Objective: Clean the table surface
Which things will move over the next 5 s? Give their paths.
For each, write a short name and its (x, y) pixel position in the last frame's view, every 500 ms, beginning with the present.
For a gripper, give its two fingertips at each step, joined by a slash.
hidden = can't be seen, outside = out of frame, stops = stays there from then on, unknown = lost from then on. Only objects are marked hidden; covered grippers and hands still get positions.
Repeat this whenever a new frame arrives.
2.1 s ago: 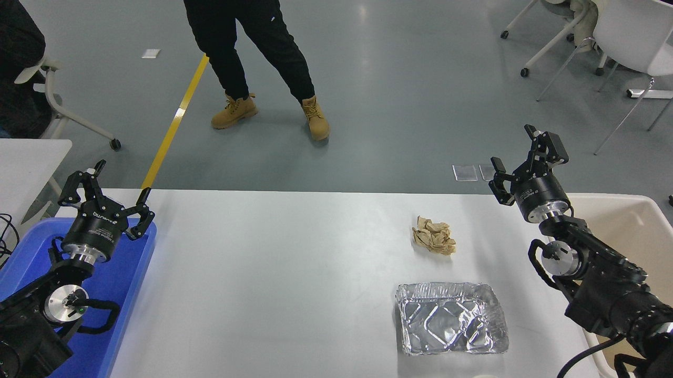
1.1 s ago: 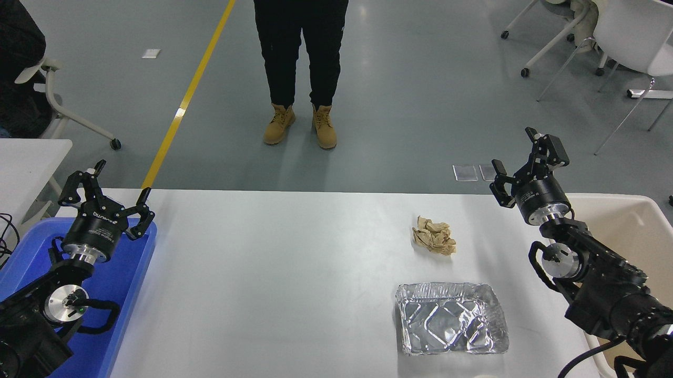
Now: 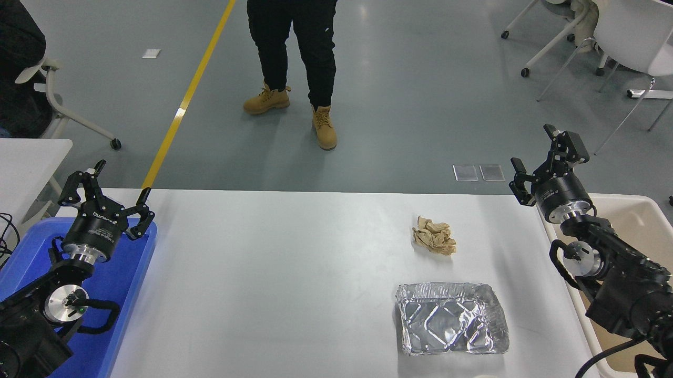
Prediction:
robot's right gripper: (547, 123)/(516, 153) (540, 116)/(513, 150) (570, 125)/(559, 162) (606, 116)/(602, 154) (609, 147)/(627, 178) (564, 148)/(587, 173) (507, 182)/(538, 195) (503, 182)/(537, 181) (489, 210)/(519, 200) (555, 273)/(586, 259) (568, 336)/(590, 314)

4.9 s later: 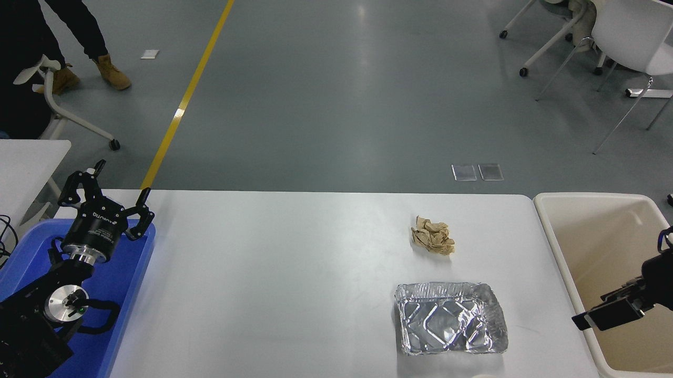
robot's right gripper: (573, 330)/(597, 309) (538, 354)/(555, 328) outside/(520, 356) outside/(505, 370) outside outside outside outside outside outside outside

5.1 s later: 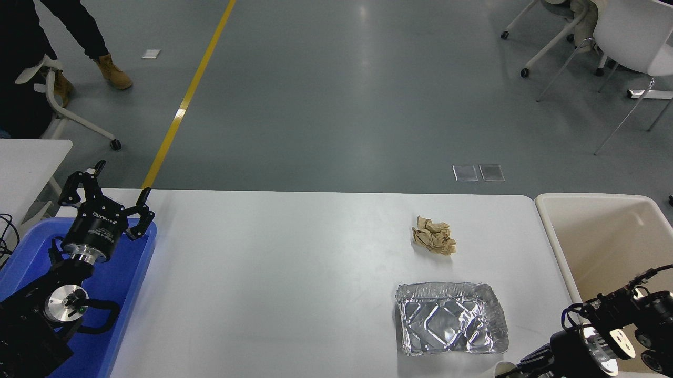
white paper cup: (491, 373) (499, 358) (507, 345) (505, 292) (518, 233) (537, 203) (572, 197) (623, 204) (654, 226) (666, 259) (652, 275)
robot's right gripper: outside (504, 351)/(504, 351) (508, 337)/(508, 337) (504, 285)/(504, 285) (523, 233)/(523, 233) (540, 202)/(540, 202) (585, 199)/(585, 199) (641, 208)/(641, 208) outside outside (671, 284)/(671, 284)

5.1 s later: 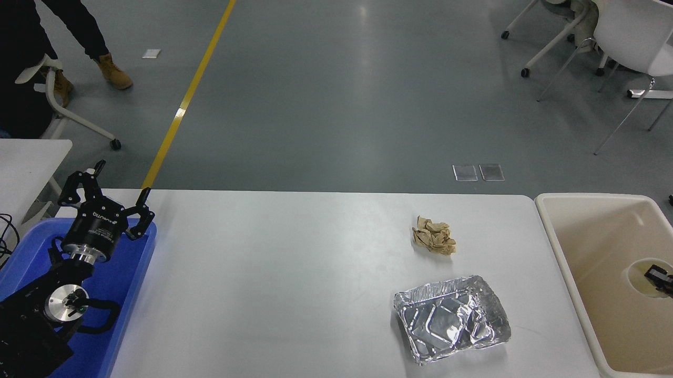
white paper cup: (647, 277) (630, 277) (623, 285) hidden hidden hidden hidden hidden hidden hidden hidden
robot's right gripper: (660, 284)/(660, 284) (639, 282)/(639, 282) (631, 278)/(650, 291) (644, 261)/outside (671, 217)/outside outside outside (648, 74)/(665, 114) (561, 82)/(586, 111) (496, 125)/(531, 137) (459, 128)/(493, 136)

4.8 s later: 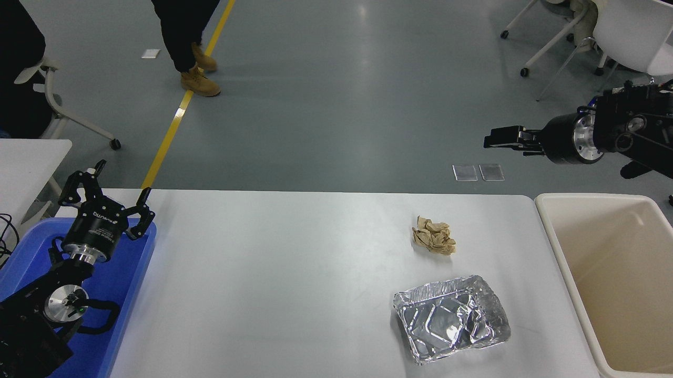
robot's right gripper: (482, 141)/(517, 148) (443, 101)/(471, 118) (488, 90)/(491, 127) (529, 109)/(508, 145) (544, 141)/(517, 173) (550, 144)/(522, 175) (579, 114)/(557, 151) (582, 93)/(575, 132) (549, 111)/(572, 136) (479, 164)/(511, 169) (462, 236)/(492, 225)

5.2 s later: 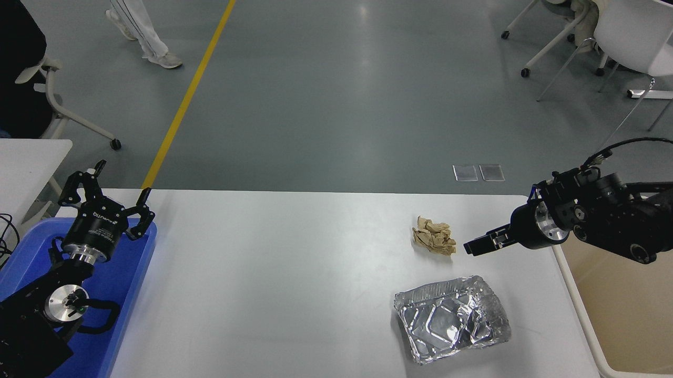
aluminum foil tray: (451, 318) (451, 318) (451, 318) (452, 318) (455, 318) (461, 319) (471, 303) (473, 282) (458, 233) (447, 167) (472, 126)
robot's right gripper: (465, 259)/(493, 244) (476, 296)/(502, 280) (480, 317)/(504, 301) (482, 319)/(498, 309) (491, 314)/(491, 314) (494, 313)/(494, 313) (508, 293)/(508, 293) (508, 274)/(508, 274) (486, 234)/(486, 234) (480, 173)/(480, 173) (522, 145)/(522, 145)

